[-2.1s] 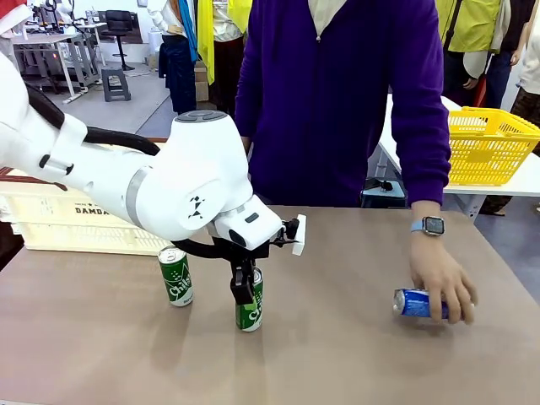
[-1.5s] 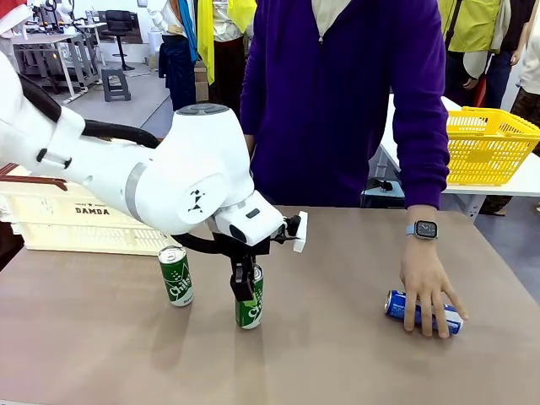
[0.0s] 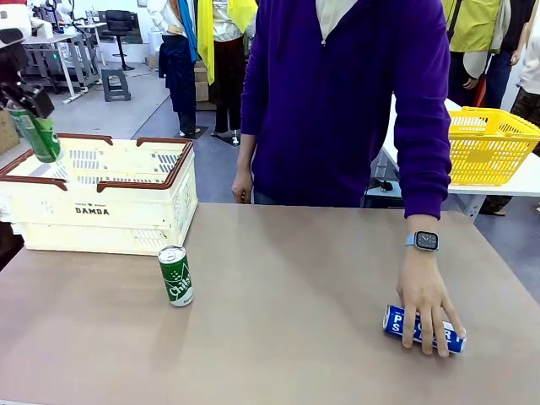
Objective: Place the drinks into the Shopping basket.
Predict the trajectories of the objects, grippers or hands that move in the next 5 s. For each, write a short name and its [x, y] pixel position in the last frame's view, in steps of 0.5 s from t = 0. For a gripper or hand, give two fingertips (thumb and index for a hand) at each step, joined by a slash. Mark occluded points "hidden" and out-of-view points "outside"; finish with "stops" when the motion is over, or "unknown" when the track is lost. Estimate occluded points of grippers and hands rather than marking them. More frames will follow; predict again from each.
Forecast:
green soda can: [35, 132] [58, 151] [81, 171] [97, 187] [103, 196] [105, 199] [105, 199] [105, 199] [105, 199] hidden hidden
left gripper: [25, 128]/[47, 126] [48, 148]/[70, 146] [71, 168]/[93, 166] [82, 175]/[106, 175] [74, 165]/[106, 169] [54, 138]/[82, 127] [27, 167]/[33, 135] [17, 213]/[8, 179] [16, 209]/[9, 176] [42, 215]/[48, 191] [85, 225]/[113, 217]
hand on the left: [248, 202]/[241, 205] [245, 205]/[238, 210] [242, 208]/[235, 214] [235, 209]/[229, 217] [222, 208]/[217, 217] [218, 208]/[213, 217] [223, 207]/[218, 217] [247, 203]/[241, 213] [297, 84]/[292, 84] outside outside
hand on the right: [401, 305]/[407, 347] [375, 261]/[380, 292] [350, 218]/[354, 236] [332, 196]/[336, 206] [325, 204]/[330, 214] [324, 208]/[329, 217] [330, 208]/[334, 217] [342, 208]/[346, 217] [348, 208]/[352, 218] stops

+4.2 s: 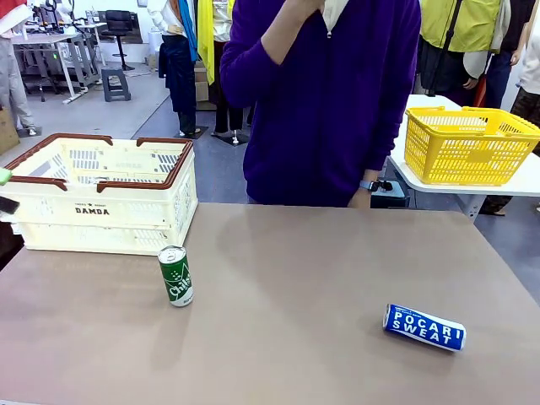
green soda can: [176, 277] [176, 277] [176, 277] [176, 277] [176, 277] [176, 277] [177, 276] [156, 225] [120, 141] [116, 116] [117, 155]
left gripper: [16, 208]/[9, 175] [59, 219]/[74, 201] [102, 229]/[138, 227] [131, 242]/[180, 248] [139, 260]/[188, 262] [149, 269]/[195, 270] [158, 268]/[194, 270] [139, 218]/[170, 216] [104, 135]/[132, 129] [99, 111]/[127, 103] [101, 150]/[129, 145]
hand on the left: [322, 5]/[317, 0] outside outside outside [257, 203]/[251, 213] [258, 205]/[252, 215] [264, 207]/[258, 216] [270, 207]/[263, 217] [273, 207]/[267, 216] [268, 204]/[262, 213] [258, 205]/[253, 214]
hand on the right: [348, 208]/[353, 218] [349, 207]/[353, 217] [350, 206]/[354, 216] [351, 206]/[355, 216] [353, 207]/[358, 216] [355, 208]/[360, 217] [362, 208]/[367, 218] [367, 209]/[371, 218] [368, 209]/[373, 218] [364, 208]/[368, 217] [353, 208]/[357, 217]

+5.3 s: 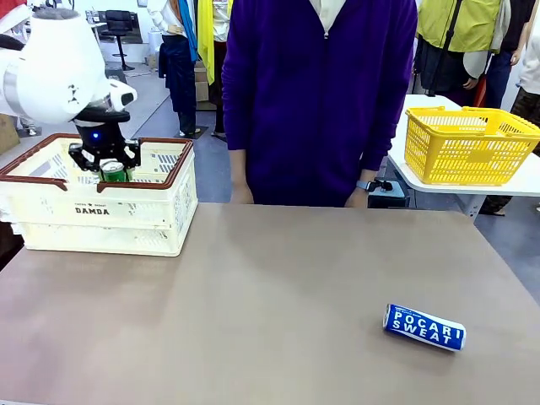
green soda can: [117, 186] [114, 198] [112, 210] [113, 223] stops
left gripper: [101, 180]/[130, 178] [93, 187]/[130, 184] [84, 194]/[131, 190] [80, 169]/[125, 162] [44, 155]/[71, 124] outside outside outside outside outside outside

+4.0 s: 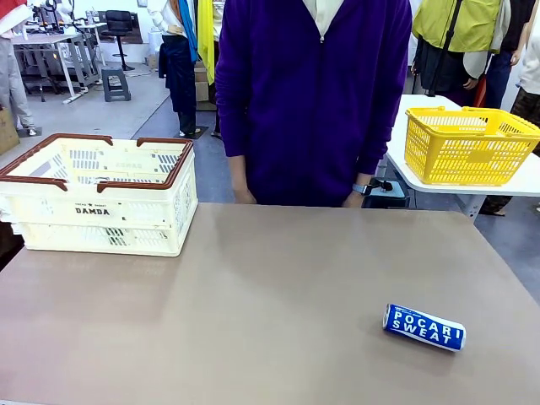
right gripper: outside outside outside outside [530, 314]/[507, 303] [438, 282]/[434, 290] [418, 282]/[418, 288] [416, 292]/[417, 289] [414, 301]/[416, 291] [408, 325]/[411, 306] [402, 351]/[408, 319]

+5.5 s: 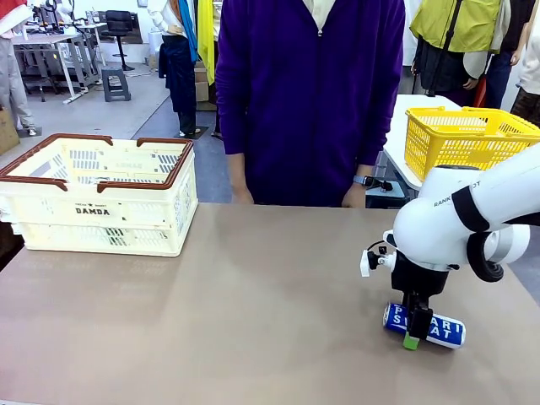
blue Pocari Sweat can: [424, 326] [426, 325] [418, 313] [394, 287] [268, 280] [240, 282] [238, 289] [235, 297] [234, 301] stops
right gripper: [409, 348]/[414, 318] [418, 347]/[422, 320] [412, 335]/[417, 312] [384, 308]/[392, 288] [255, 297]/[274, 284] [228, 298]/[248, 286] [225, 302]/[248, 291] [222, 311]/[247, 300] [227, 304]/[254, 296] [236, 285]/[267, 284] [246, 266]/[279, 272]

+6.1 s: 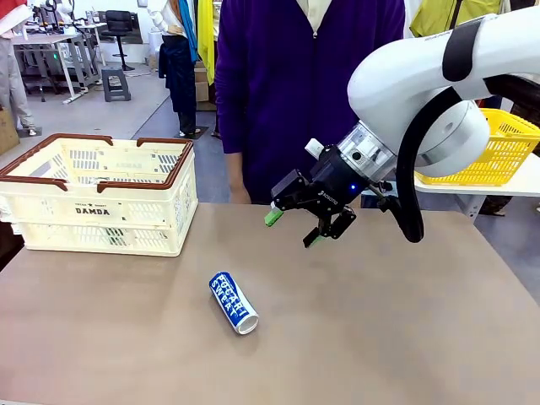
left gripper: outside outside outside outside outside [15, 267]/[8, 228] [66, 249]/[78, 224] [151, 219]/[193, 217] [175, 232]/[224, 234] [183, 256]/[233, 257] [190, 276]/[240, 276]
right gripper: [267, 224]/[307, 246] [267, 224]/[307, 246] [310, 227]/[349, 246] [466, 212]/[486, 236] [528, 194]/[538, 219] [533, 185]/[538, 211] outside outside outside outside outside

